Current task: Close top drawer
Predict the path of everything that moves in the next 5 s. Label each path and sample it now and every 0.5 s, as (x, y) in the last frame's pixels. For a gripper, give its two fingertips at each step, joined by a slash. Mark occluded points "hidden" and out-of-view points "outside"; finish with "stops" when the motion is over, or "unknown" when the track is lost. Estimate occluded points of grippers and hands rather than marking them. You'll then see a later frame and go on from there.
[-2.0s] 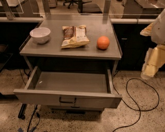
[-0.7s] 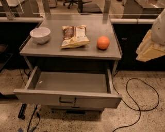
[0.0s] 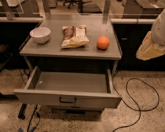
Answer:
robot gripper with yellow fingers: (137, 54)/(138, 57) (132, 63)/(133, 66) (125, 78)/(126, 81) (123, 83)/(124, 86) (122, 86)/(123, 89) (119, 93)/(119, 96) (116, 97)/(116, 100) (115, 97)/(115, 100) (112, 98)/(112, 101) (110, 99)/(110, 102) (109, 100)/(109, 103)

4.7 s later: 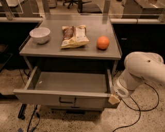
gray drawer with black handle: (70, 87) (70, 87) (70, 87) (70, 87) (71, 84) (71, 81) stops
robot gripper with yellow fingers: (110, 98)/(109, 101) (109, 101)/(108, 104) (109, 102)/(108, 105) (109, 102)/(108, 105) (110, 96)/(106, 111) (111, 91)/(104, 116) (111, 91)/(104, 115) (109, 96)/(106, 110) (108, 101)/(108, 104) (105, 94)/(105, 97) (103, 91)/(103, 94)

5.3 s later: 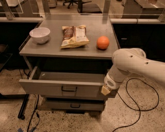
gray drawer with black handle: (71, 80) (71, 80) (71, 80) (72, 75) stops
robot gripper with yellow fingers: (103, 90)/(102, 93) (103, 90)/(101, 94) (103, 89)/(100, 98) (105, 81)/(97, 103) (104, 84)/(98, 101) (103, 87)/(100, 96) (102, 88)/(101, 91) (99, 85)/(98, 88) (98, 84)/(97, 87) (97, 83)/(96, 85) (96, 82)/(96, 85)

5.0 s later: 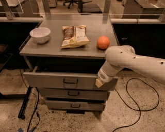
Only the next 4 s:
gray drawer with black handle: (72, 75) (72, 74) (72, 71) stops
robot gripper with yellow fingers: (96, 82)/(96, 85) (97, 80)/(93, 90) (99, 75)/(90, 94) (98, 78)/(92, 91) (96, 83)/(95, 86) (94, 80)/(93, 82) (92, 77)/(92, 79) stops

